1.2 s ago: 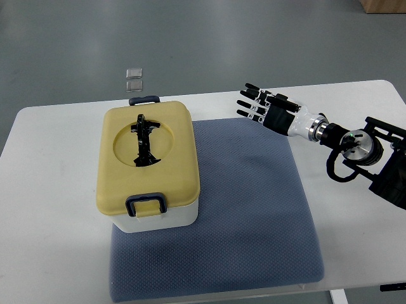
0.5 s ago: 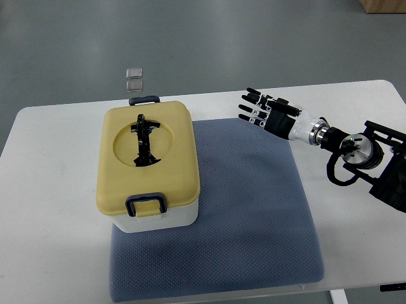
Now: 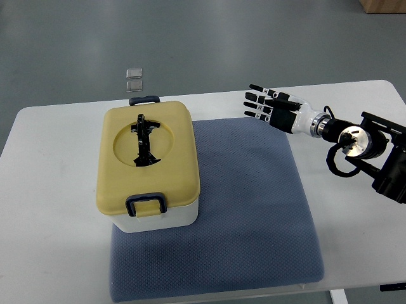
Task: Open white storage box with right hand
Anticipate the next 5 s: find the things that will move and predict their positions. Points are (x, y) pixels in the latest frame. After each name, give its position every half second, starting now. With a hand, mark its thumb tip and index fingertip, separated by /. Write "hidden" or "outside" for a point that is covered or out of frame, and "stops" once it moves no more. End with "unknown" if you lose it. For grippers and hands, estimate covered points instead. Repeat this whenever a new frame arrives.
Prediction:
yellow box lid with black handle: (148, 157) (148, 157) (148, 157) (148, 157) (148, 157) (148, 157) (148, 157) (147, 157) (146, 145) (185, 113) (261, 86)
white and black five-fingered robot hand: (266, 101)/(250, 86) (239, 97)/(239, 71) (221, 101)/(200, 60) (198, 108)/(149, 71) (175, 123)/(112, 105) (170, 135)/(109, 124) (164, 138)/(118, 131) (156, 135)/(130, 135) (154, 116)/(135, 115) (193, 80)/(173, 75) (268, 59)/(249, 50)

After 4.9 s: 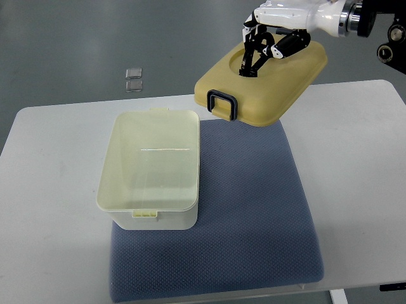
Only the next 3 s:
yellow box lid with black handle: (261, 80) (260, 108) (260, 136) (259, 158) stops
white and black five-fingered robot hand: (268, 52)/(249, 45) (271, 83)/(246, 68) (274, 114)/(243, 92) (277, 135)/(241, 107) (279, 113)/(249, 89) (281, 91)/(257, 70) (282, 77)/(261, 59)

